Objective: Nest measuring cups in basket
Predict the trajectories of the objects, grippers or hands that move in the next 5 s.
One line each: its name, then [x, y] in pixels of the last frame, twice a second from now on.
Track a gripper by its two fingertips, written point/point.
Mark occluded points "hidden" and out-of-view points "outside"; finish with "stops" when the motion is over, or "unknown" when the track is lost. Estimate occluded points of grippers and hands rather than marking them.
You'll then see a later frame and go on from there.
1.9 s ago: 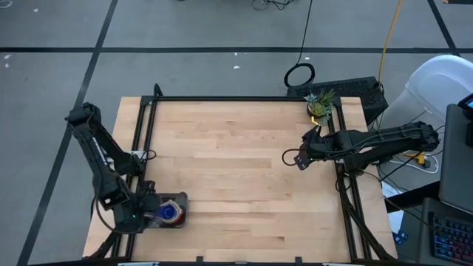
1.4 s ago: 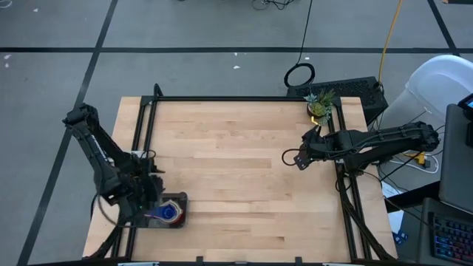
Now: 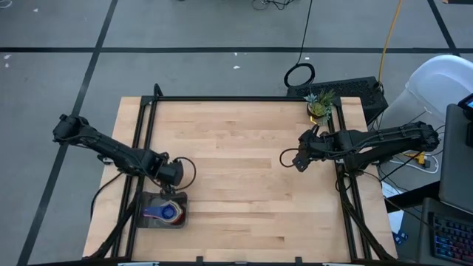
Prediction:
black mesh basket: [162, 211] [161, 219] [161, 228] [160, 237] [160, 240] [155, 241] stops
nested colorful measuring cups: [166, 212] [166, 221] [166, 229] [166, 238] [166, 242] [161, 244] stops
robot's left gripper: [173, 178]/[173, 178] [172, 192]/[172, 192] [172, 203]/[172, 203] [167, 221]/[167, 221] [179, 212]/[179, 212] [190, 228]/[190, 229] [185, 235]/[185, 236] [184, 231]/[184, 231] [188, 222]/[188, 222] [176, 234]/[176, 235] [174, 237]/[174, 238]

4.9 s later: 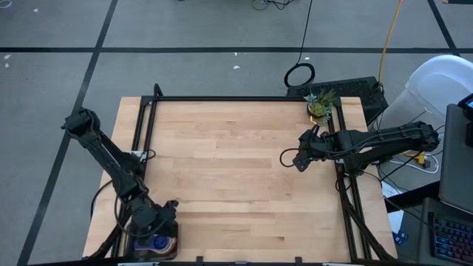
robot's left gripper: [173, 238]/[173, 239] [178, 207]/[178, 208] [175, 221]/[175, 221] [173, 222]/[172, 222] [194, 191]/[194, 192] [207, 163]/[207, 163] [189, 164]/[189, 164] stops
robot's right gripper: [297, 155]/[305, 147] [297, 155]/[305, 148] [297, 155]/[305, 148] [297, 155]/[305, 148] [294, 151]/[303, 144] [284, 142]/[287, 135] [301, 145]/[301, 145] [299, 154]/[299, 154] [297, 156]/[297, 156] stops

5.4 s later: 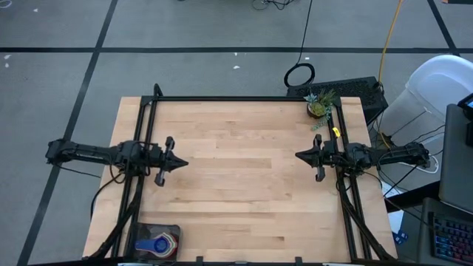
robot's left gripper: [189, 165]/[189, 165] [178, 165]/[178, 165] [184, 167]/[184, 167] stops

